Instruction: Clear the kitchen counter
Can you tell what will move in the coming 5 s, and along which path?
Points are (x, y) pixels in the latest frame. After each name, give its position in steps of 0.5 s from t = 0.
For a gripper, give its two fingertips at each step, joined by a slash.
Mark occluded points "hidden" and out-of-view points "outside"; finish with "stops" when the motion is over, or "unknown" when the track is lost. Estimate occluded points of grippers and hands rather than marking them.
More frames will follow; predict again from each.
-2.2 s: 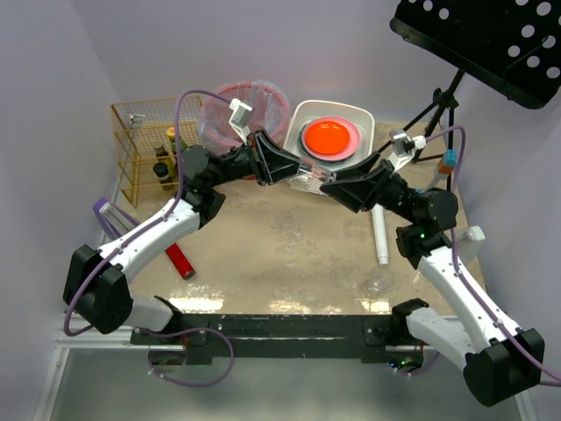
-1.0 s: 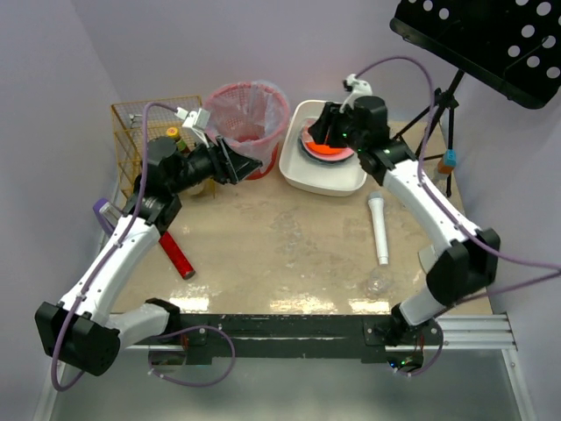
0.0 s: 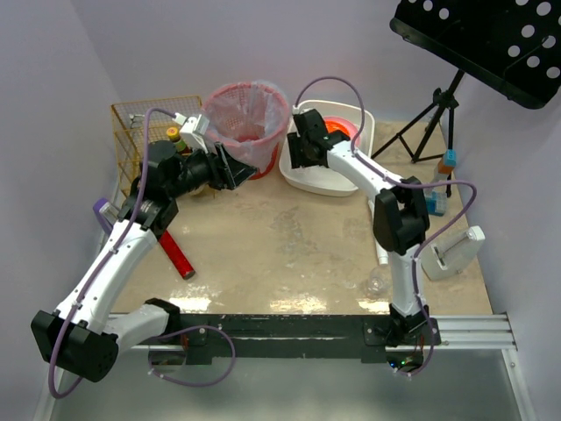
clear glass cup: (379, 281) (379, 281) (379, 281) (379, 281) (379, 281) (379, 281) (379, 281) (375, 281) (361, 272) (308, 202) (285, 170)
robot's left gripper: (241, 165)/(256, 168) (244, 167)/(258, 169) (244, 167)/(259, 170) (251, 169)/(266, 172) (326, 222)/(343, 232) (348, 250)/(368, 264) (361, 259)/(380, 272) (368, 268)/(374, 273) (355, 269)/(356, 270) (298, 202)/(299, 202) (274, 159)/(275, 159)
robot's right gripper: (297, 163)/(311, 161) (303, 168)/(317, 165) (300, 167)/(322, 164) (329, 135)/(352, 139) (353, 104)/(379, 108) (354, 118)/(379, 122) (354, 119)/(380, 123) (352, 125)/(377, 129) (352, 127)/(378, 131) (335, 131)/(361, 131) (311, 154)/(327, 142)

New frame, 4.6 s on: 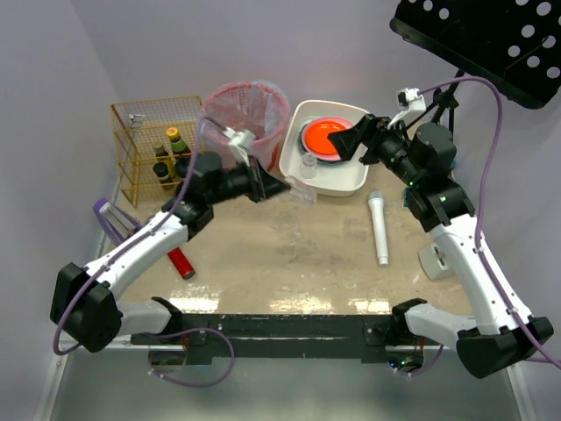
clear glass cup: (301, 192) (282, 166) (287, 168) (300, 167) (304, 164) (309, 129) (321, 123) (337, 149) (337, 166) (335, 172) (335, 172)
robot's left gripper: (289, 186)/(289, 186) (275, 158)/(275, 158) (283, 161)/(283, 161) (297, 159)/(297, 160) (299, 160)/(299, 161) (272, 167)/(275, 168) (242, 178)/(257, 181) (239, 184)/(255, 186) stops
robot's right gripper: (331, 134)/(356, 132) (310, 159)/(324, 146) (306, 172)/(311, 158) (306, 175)/(308, 165) (307, 175)/(307, 168) (310, 141)/(317, 135) (318, 123)/(333, 123) (332, 151)/(348, 149) (331, 166)/(346, 163) (330, 172)/(345, 170) (327, 173)/(348, 169)

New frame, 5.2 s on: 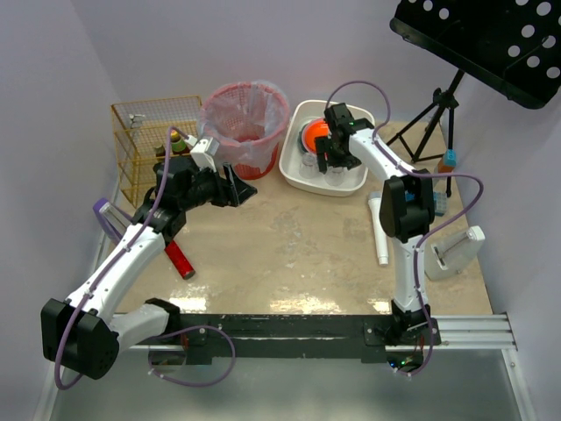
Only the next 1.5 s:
robot's left gripper: (239, 187)/(256, 190) (235, 190)/(253, 192) (225, 186)/(250, 186) (220, 185)/(247, 185)
robot's right gripper: (326, 172)/(348, 168) (326, 145)/(356, 143) (328, 140)/(358, 140) (324, 143)/(352, 142)

